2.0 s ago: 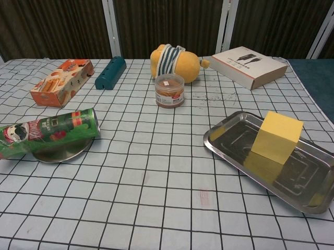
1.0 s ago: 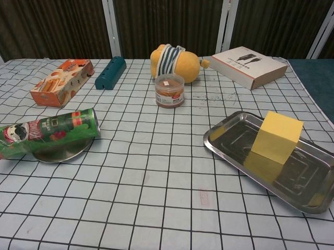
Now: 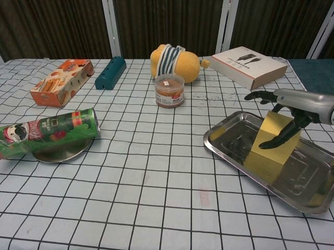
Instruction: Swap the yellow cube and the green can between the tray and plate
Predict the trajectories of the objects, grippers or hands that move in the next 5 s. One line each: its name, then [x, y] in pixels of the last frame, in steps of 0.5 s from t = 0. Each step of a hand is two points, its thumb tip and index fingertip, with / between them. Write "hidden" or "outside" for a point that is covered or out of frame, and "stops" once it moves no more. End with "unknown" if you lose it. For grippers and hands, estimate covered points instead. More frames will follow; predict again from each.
yellow cube: [277, 137] [283, 134] [255, 112] [205, 93] [170, 94] [151, 111] [159, 115] stops
left robot hand: outside outside outside outside outside outside outside outside [27, 145]/[55, 92] [42, 156]/[88, 105] [51, 156]/[86, 106]
right robot hand: [259, 146]/[245, 98] [258, 139]/[257, 112] [226, 117]/[232, 96] [178, 98]/[184, 77] [147, 96]/[152, 67] [134, 105]/[135, 56] [171, 94]/[159, 29] outside outside outside outside

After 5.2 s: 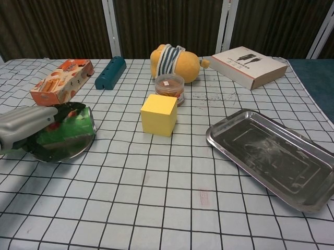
green chip can: [42, 131] [43, 143] [54, 134] [129, 154] [184, 158] [188, 173] stops
left robot hand: [55, 156]/[85, 106] [72, 147]/[87, 108] [91, 137]/[108, 93] [162, 169]/[192, 117] [211, 180]/[245, 134] [199, 173]/[234, 120] [196, 143]/[228, 91] [197, 126]/[226, 84] [179, 124]/[206, 89] [162, 124]/[189, 94] [153, 124]/[180, 96]

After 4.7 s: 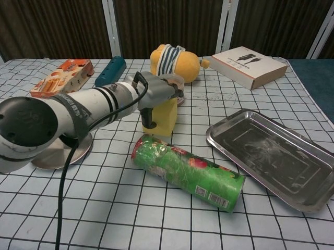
yellow cube: [159, 115] [159, 114] [155, 111] [134, 101] [85, 112] [49, 122] [45, 130] [48, 136] stops
left robot hand: [156, 124]/[183, 96] [151, 124]/[179, 96] [149, 121]/[173, 93] [129, 111]/[151, 82] [80, 124]/[104, 93] [44, 136]/[69, 103] [41, 143]/[65, 110] [34, 146]/[60, 110] [16, 135]/[40, 94] outside outside

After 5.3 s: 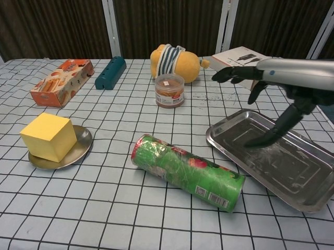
green chip can: [188, 173] [188, 173] [188, 173] [190, 174] [194, 162] [224, 136] [269, 133] [284, 141] [280, 143] stops
right robot hand: [245, 145]/[212, 79] [196, 167]/[174, 105] [174, 181]/[159, 129] [176, 184]/[169, 144] [178, 172]/[174, 136] [205, 144]/[203, 107] [250, 139]/[247, 102] [276, 146]/[265, 103] [296, 143]/[277, 88] [323, 127]/[308, 63] outside

